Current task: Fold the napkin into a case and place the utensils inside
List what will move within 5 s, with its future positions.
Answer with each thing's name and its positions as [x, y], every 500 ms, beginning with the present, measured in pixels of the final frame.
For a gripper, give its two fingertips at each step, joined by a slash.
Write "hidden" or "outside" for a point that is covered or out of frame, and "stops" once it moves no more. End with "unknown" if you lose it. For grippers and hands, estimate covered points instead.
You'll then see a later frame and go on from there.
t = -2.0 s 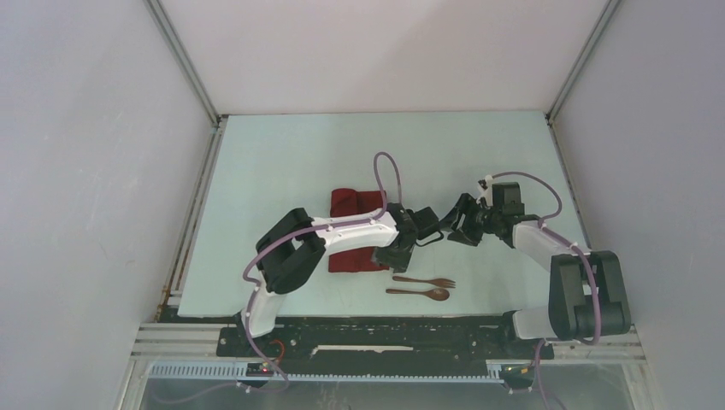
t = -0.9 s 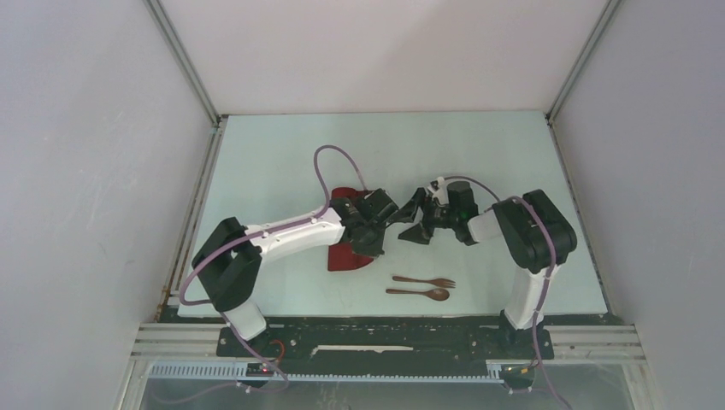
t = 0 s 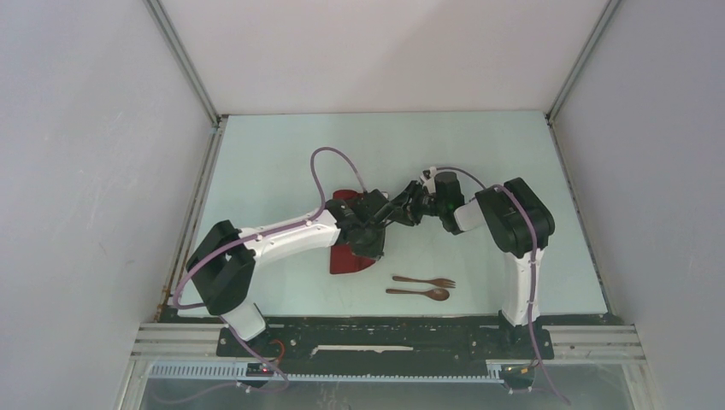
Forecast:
dark red napkin: [356, 232] [356, 232] [358, 233] [359, 233] [358, 233] [354, 233] [350, 233] [346, 231] [342, 231] stops
robot's left gripper: [378, 257]/[378, 257] [379, 257]/[379, 257] [381, 262]/[381, 262] [372, 259]/[388, 261] [322, 256]/[338, 249] [333, 249]/[340, 245] [340, 247]/[344, 245] [337, 248]/[343, 245] [315, 256]/[323, 250] [325, 246]/[330, 242] [318, 250]/[327, 244]
robot's right gripper: [381, 208]/[385, 215] [380, 207]/[385, 216] [381, 210]/[381, 210] [378, 211]/[378, 211] [372, 209]/[372, 209] [355, 214]/[355, 214] [349, 214]/[349, 214] [342, 215]/[342, 215] [337, 214]/[337, 214] [331, 215]/[331, 215] [329, 220]/[329, 220]

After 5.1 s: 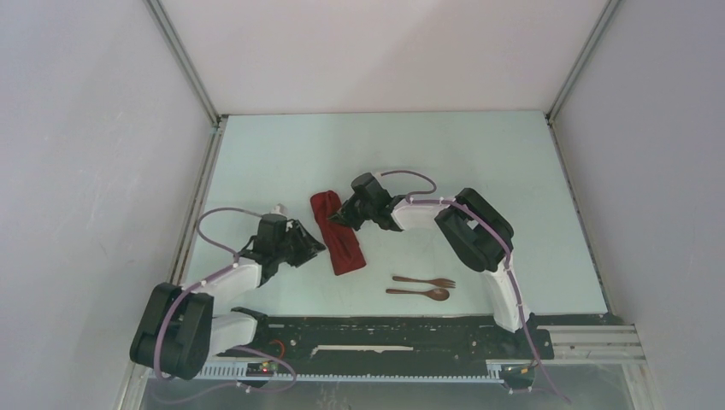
robot's left gripper: [315, 252]/[323, 246] [307, 240]/[311, 235] [311, 233]/[316, 227] [306, 236]/[311, 232] [297, 214]/[309, 205] [297, 207]/[310, 200] [307, 218]/[321, 211] [312, 213]/[321, 209] [314, 210]/[316, 209] [301, 203]/[315, 196] [267, 209]/[283, 200]
robot's right gripper: [329, 219]/[329, 219] [327, 217]/[327, 217] [325, 222]/[325, 222] [323, 224]/[324, 225] [317, 224]/[321, 227] [310, 222]/[320, 223] [314, 225]/[323, 226] [333, 246]/[341, 247] [330, 259]/[335, 260] [317, 242]/[329, 239] [309, 203]/[322, 201]

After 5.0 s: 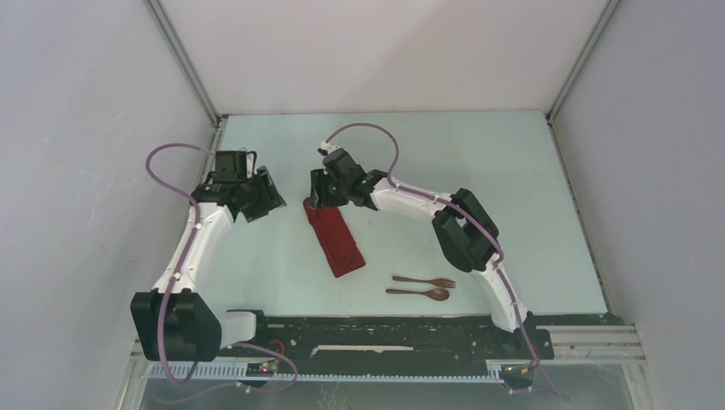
robot's left gripper: [267, 212]/[284, 203] [273, 221]/[289, 212] [273, 220]/[289, 211] [273, 222]/[289, 213] [272, 221]/[286, 213] [288, 222]/[296, 217] [307, 210]/[312, 208] [307, 212]/[314, 210] [308, 209]/[314, 208] [311, 210]/[311, 210] [308, 209]/[308, 209]

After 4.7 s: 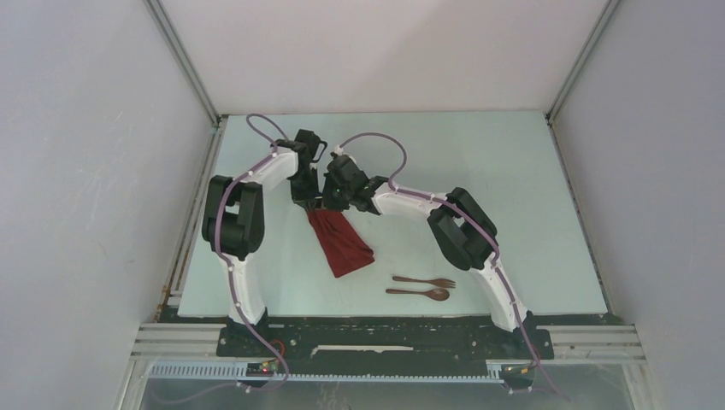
dark red napkin: [340, 238] [335, 237] [330, 235] [328, 234] [328, 235] [324, 235] [324, 234] [324, 233] [324, 233] [330, 235] [334, 240]
robot's left gripper: [311, 209]/[311, 209] [306, 210]/[306, 210] [306, 210]/[306, 210] [300, 211]/[300, 211] [297, 213]/[297, 213] [299, 213]/[299, 213] [290, 214]/[291, 214] [286, 208]/[292, 206] [283, 217]/[291, 215] [293, 218]/[294, 218] [303, 224]/[311, 223]
robot's right gripper: [319, 206]/[319, 206] [312, 208]/[312, 208] [307, 212]/[307, 212] [304, 211]/[307, 212] [303, 209]/[304, 209] [294, 209]/[294, 209] [305, 216]/[308, 217] [299, 201]/[306, 199] [297, 215]/[303, 216] [307, 223]/[312, 224] [320, 234]/[325, 234]

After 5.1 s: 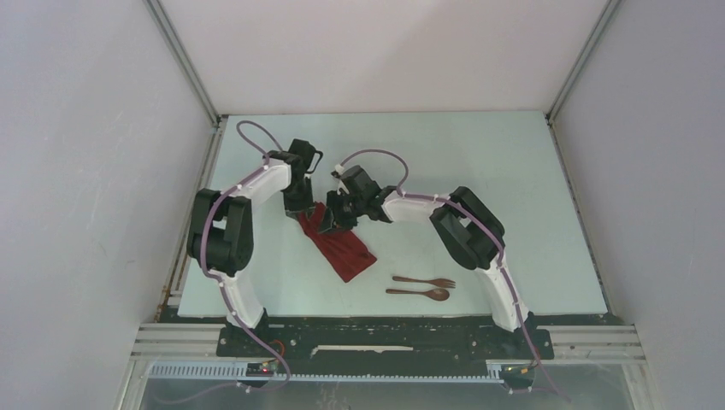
robot's left gripper: [300, 219]/[307, 218] [302, 220]/[307, 220] [280, 220]/[287, 218] [282, 229]/[288, 227] [293, 224]/[301, 222] [305, 218]/[310, 218] [301, 218]/[307, 219] [304, 216]/[304, 216] [299, 219]/[299, 219] [300, 220]/[300, 220] [293, 222]/[293, 222]
robot's right gripper: [321, 229]/[326, 229] [316, 214]/[325, 214] [307, 221]/[318, 219] [308, 217]/[315, 215] [315, 216]/[315, 216] [321, 214]/[321, 214] [320, 213]/[320, 213] [313, 213]/[313, 213] [303, 220]/[303, 220] [300, 224]/[300, 224] [294, 227]/[295, 227]

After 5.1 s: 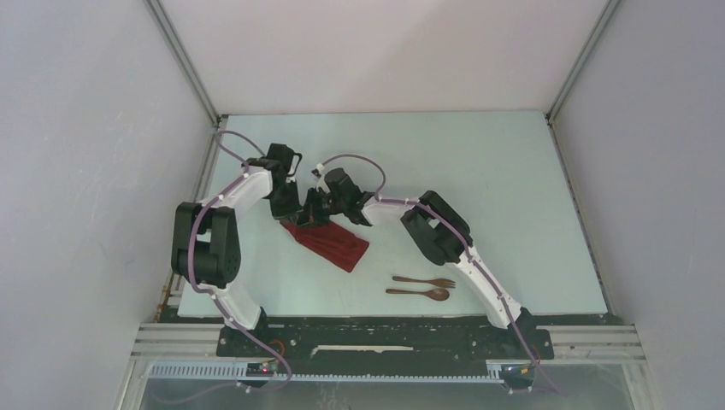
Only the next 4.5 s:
dark red napkin: [327, 241] [321, 239] [319, 239] [321, 239] [336, 238] [342, 240] stops
robot's left gripper: [296, 223]/[296, 223] [289, 232]/[289, 232] [277, 227]/[284, 224] [269, 251]/[272, 248] [296, 231]/[300, 228] [290, 234]/[296, 230] [286, 240]/[293, 235] [289, 240]/[296, 235] [291, 237]/[298, 232] [299, 236]/[305, 231]
robot's right gripper: [292, 227]/[292, 227] [296, 235]/[299, 236] [296, 228]/[302, 227] [291, 214]/[302, 206] [335, 224]/[346, 223] [323, 217]/[336, 211] [334, 207]/[348, 201] [338, 201]/[352, 195] [342, 200]/[342, 200] [334, 202]/[334, 202]

